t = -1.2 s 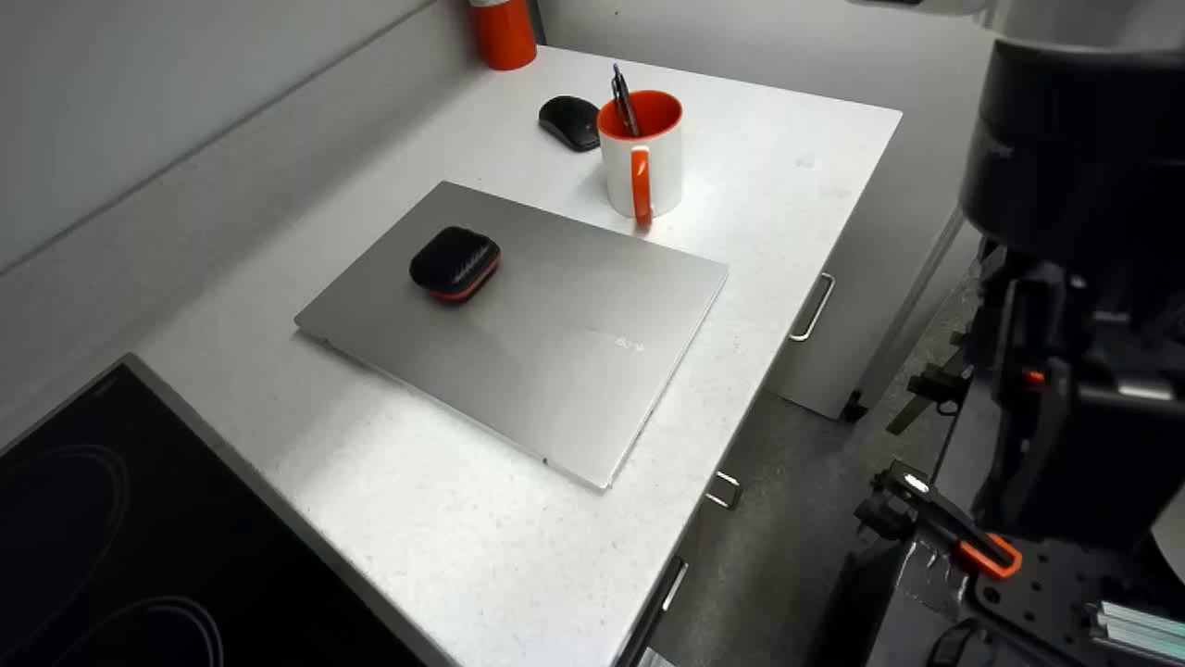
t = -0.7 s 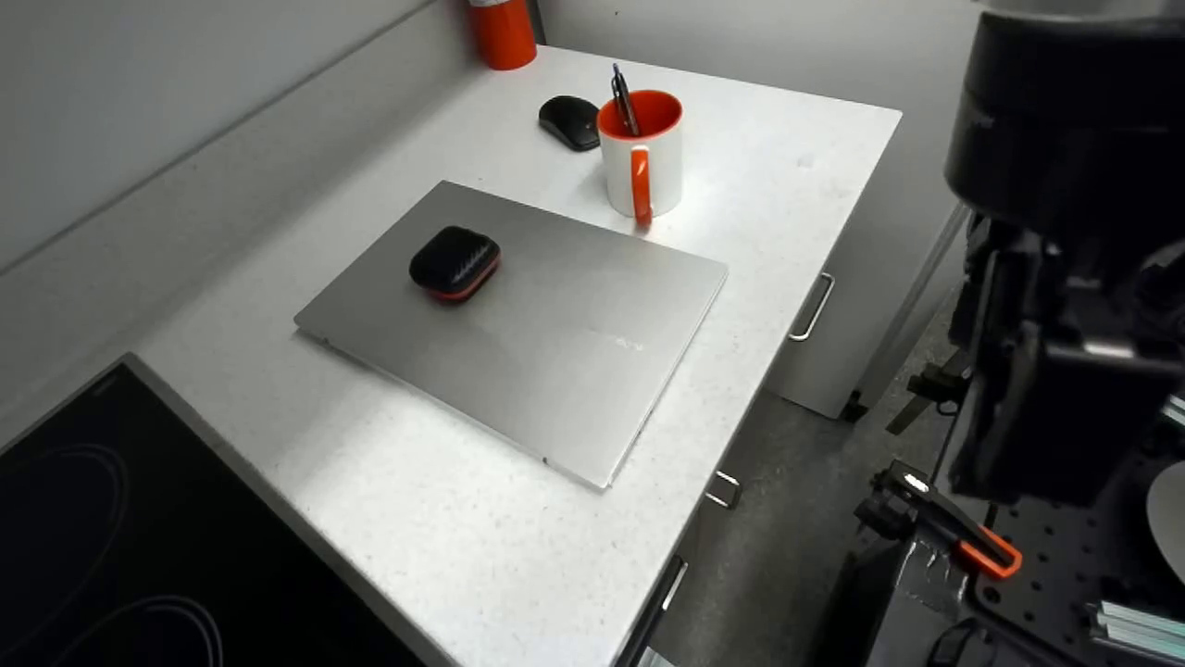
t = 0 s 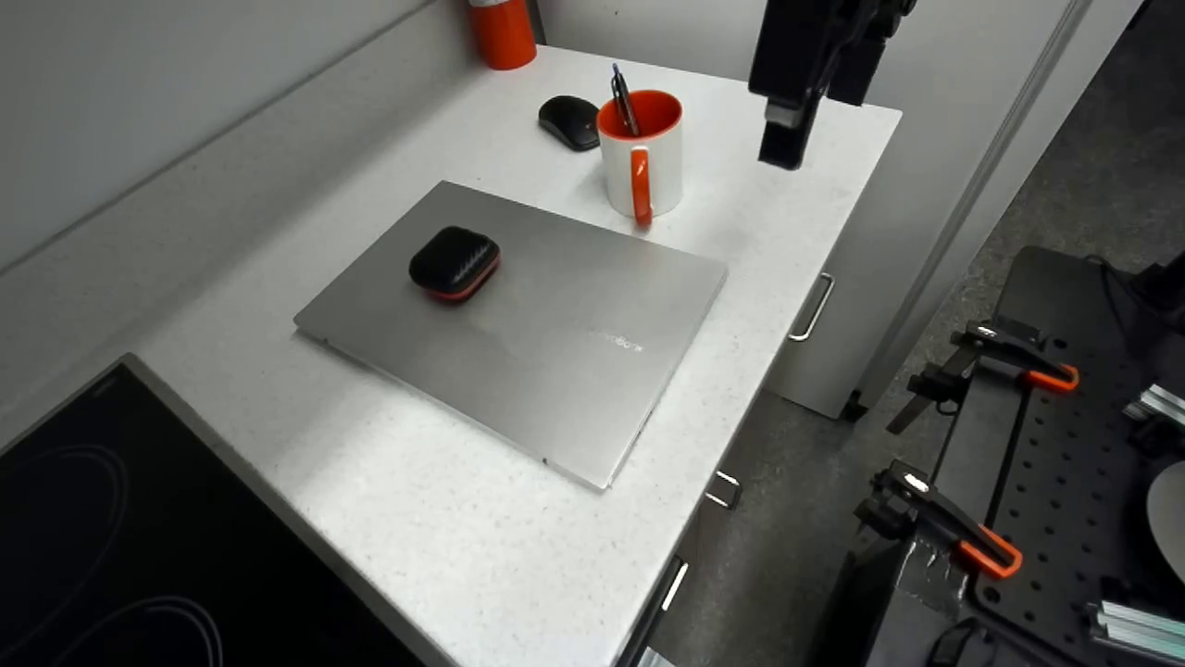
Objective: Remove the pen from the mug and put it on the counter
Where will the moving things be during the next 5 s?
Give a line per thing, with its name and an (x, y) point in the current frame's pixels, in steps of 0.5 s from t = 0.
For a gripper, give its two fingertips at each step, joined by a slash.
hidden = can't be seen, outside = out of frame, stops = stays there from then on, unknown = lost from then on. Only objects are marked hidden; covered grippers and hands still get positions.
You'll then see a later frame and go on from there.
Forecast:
black pen: (633, 126) (633, 126) (633, 126) (633, 126) (633, 126) (633, 126) (633, 126) (635, 125) (634, 99) (680, 41) (786, 29)
black robot gripper: (779, 165)/(846, 100) (748, 154)/(818, 95) (702, 127)/(776, 75) (655, 97)/(733, 54) (612, 73)/(693, 37) (590, 78)/(672, 48) (587, 89)/(653, 66) (605, 92)/(632, 81) (613, 87)/(624, 83) outside outside

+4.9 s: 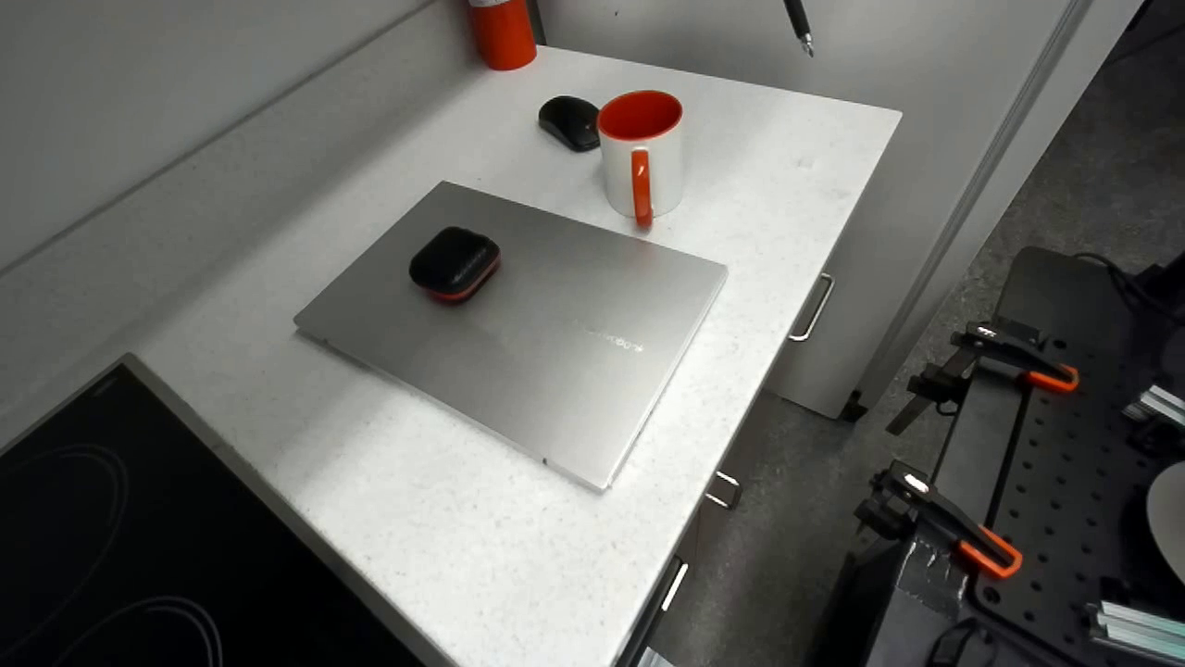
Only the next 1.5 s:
black pen: (791, 2) (776, 98) (780, 125) (820, 130)
black robot gripper: outside (737, 53)/(750, 45) (737, 86)/(756, 76) (711, 82)/(770, 54)

